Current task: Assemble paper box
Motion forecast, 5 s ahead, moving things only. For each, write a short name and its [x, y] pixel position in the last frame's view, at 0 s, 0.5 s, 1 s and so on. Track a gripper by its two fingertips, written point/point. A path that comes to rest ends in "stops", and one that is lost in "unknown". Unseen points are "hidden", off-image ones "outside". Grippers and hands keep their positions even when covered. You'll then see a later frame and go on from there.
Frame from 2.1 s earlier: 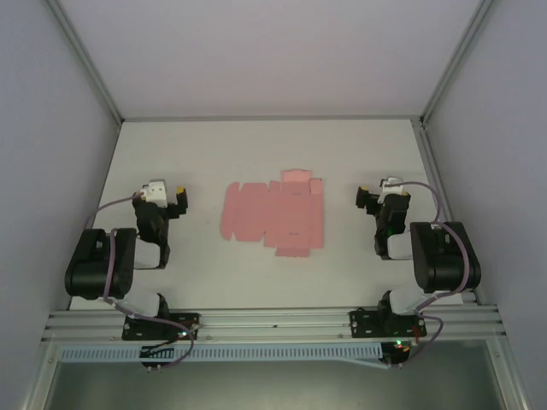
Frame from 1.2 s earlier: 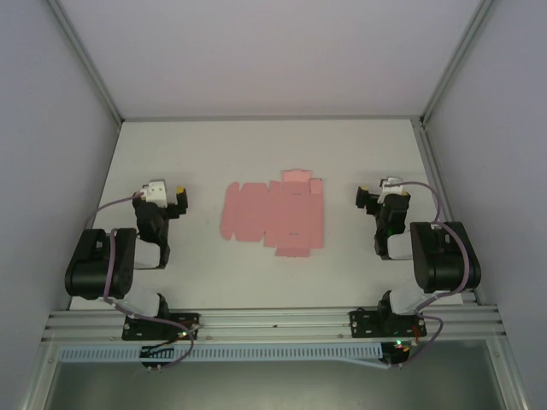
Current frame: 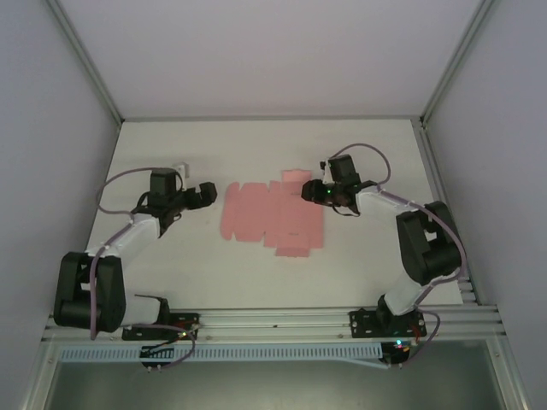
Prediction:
pink paper box: [275, 213] [277, 212] [278, 212] [279, 208] [281, 193] [283, 167] [278, 161] [276, 176] [273, 223] [268, 234] [266, 235]
robot's left gripper: [185, 192]/[211, 186] [211, 199]/[234, 195] [228, 205]/[247, 200] [243, 202]/[245, 201] [245, 182]/[245, 182] [234, 165]/[234, 165] [229, 163]/[230, 163] [206, 177]/[227, 178] [181, 203]/[208, 195] [194, 194]/[221, 189] [222, 187]/[249, 192]
robot's right gripper: [303, 190]/[313, 192] [310, 198]/[317, 201] [310, 199]/[317, 201] [310, 198]/[316, 200] [321, 182]/[338, 185] [331, 176]/[347, 175] [332, 173]/[332, 173] [320, 193]/[320, 193] [315, 212]/[315, 212] [293, 202]/[293, 201] [288, 201]/[288, 201]

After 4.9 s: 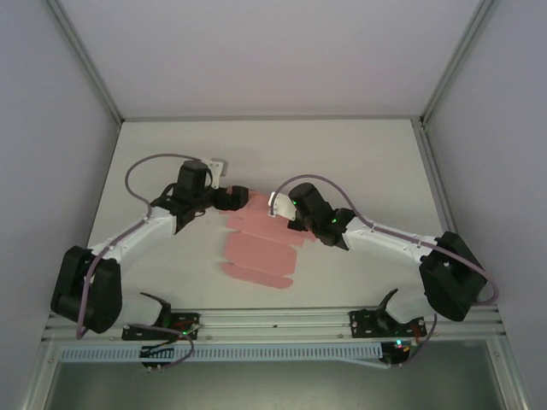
pink paper box: [267, 236] [263, 234] [264, 232] [262, 231] [261, 231] [265, 229] [273, 224] [274, 228] [275, 230] [281, 234] [280, 234]
robot's left gripper: [219, 186]/[245, 189] [224, 186]/[252, 190] [186, 199]/[216, 194] [190, 216]/[218, 211] [208, 210]/[234, 209] [209, 210]/[236, 211] [176, 202]/[206, 194] [175, 203]/[202, 194] [208, 192]/[230, 190] [228, 204]/[248, 207] [220, 212]/[240, 215]

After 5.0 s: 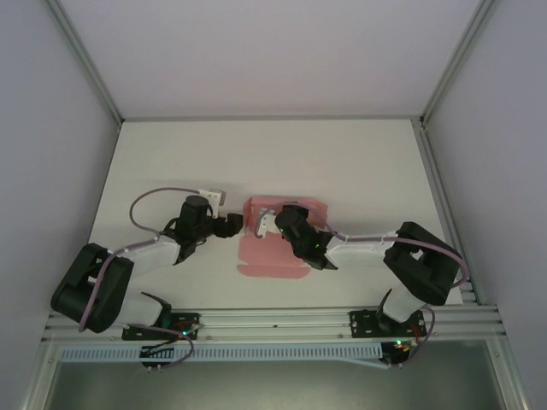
pink paper box: [280, 234] [281, 234] [283, 234] [280, 236] [279, 236] [278, 237] [277, 237] [276, 237] [273, 235] [268, 234] [262, 234]
robot's left gripper: [220, 212]/[240, 215] [237, 211]/[253, 218] [244, 211]/[261, 219] [248, 209]/[260, 214] [253, 207]/[255, 207] [250, 206]/[251, 206] [242, 208]/[253, 211] [248, 214]/[254, 216] [248, 208]/[248, 208] [242, 212]/[242, 212] [238, 204]/[238, 204]
robot's right gripper: [286, 203]/[286, 202] [286, 204]/[286, 203] [288, 204]/[288, 204] [286, 207]/[286, 207] [286, 208]/[286, 207] [285, 207]/[285, 207] [287, 208]/[287, 208] [288, 208]/[289, 208] [285, 207]/[285, 207] [281, 209]/[282, 206] [278, 202]/[307, 174]

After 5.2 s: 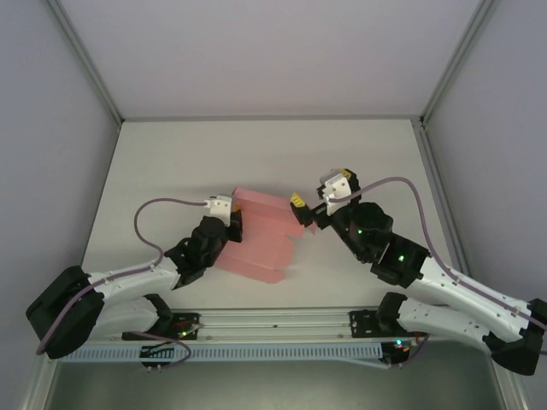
robot's right gripper: [296, 191]/[331, 171] [293, 207]/[323, 190] [279, 204]/[307, 191] [305, 212]/[336, 208] [304, 216]/[335, 212] [286, 208]/[316, 201] [289, 205]/[319, 197] [331, 190]/[361, 189] [298, 208]/[320, 202] [278, 213]/[299, 204] [293, 207]/[315, 197]

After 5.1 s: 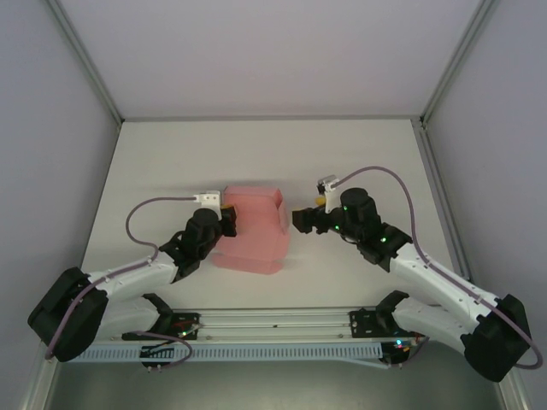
pink paper box: [251, 228] [252, 228] [256, 224] [259, 217] [260, 214] [254, 214] [248, 218] [248, 224] [249, 229] [258, 231] [267, 233]
robot's left gripper: [231, 205]/[231, 205] [232, 205]/[232, 205] [233, 204]/[233, 204] [232, 194]/[232, 194] [231, 195]/[231, 195] [227, 197]/[227, 197] [223, 195]/[223, 195] [251, 180]/[251, 180] [269, 204]/[269, 204] [280, 201]/[277, 220] [279, 162]/[291, 195]
robot's right gripper: [292, 209]/[313, 199] [275, 210]/[292, 198] [267, 208]/[279, 201] [283, 183]/[285, 183] [287, 183]/[288, 183] [277, 187]/[296, 181] [261, 193]/[287, 176] [330, 202]/[362, 205] [348, 220]/[377, 228] [348, 222]/[377, 231] [323, 226]/[352, 224]

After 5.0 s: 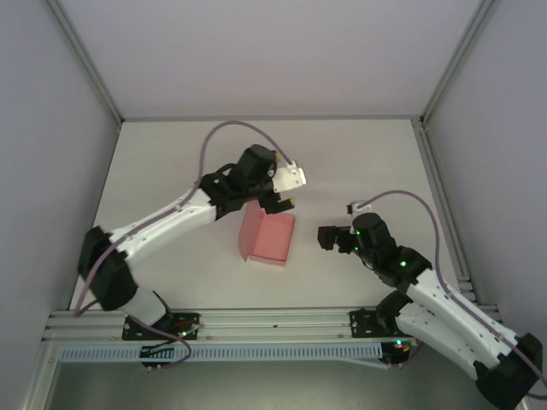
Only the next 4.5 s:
pink paper box: [267, 233] [261, 226] [255, 219] [252, 213] [262, 213] [272, 213] [275, 214] [274, 211] [276, 198] [273, 193]
robot's left gripper: [278, 161]/[291, 193] [181, 190]/[213, 185] [167, 201]/[199, 191] [168, 202]/[199, 192] [188, 199]/[218, 195] [222, 188]/[248, 198] [239, 188]/[250, 195] [247, 190]/[247, 190] [252, 176]/[252, 176] [253, 168]/[253, 168]
robot's right gripper: [322, 226]/[351, 224] [274, 212]/[295, 201] [265, 213]/[274, 206] [277, 211]/[278, 210] [292, 218]/[296, 218] [294, 188]/[317, 185] [293, 191]/[306, 184] [298, 192]/[299, 192] [299, 182]/[300, 182] [295, 178]/[296, 178]

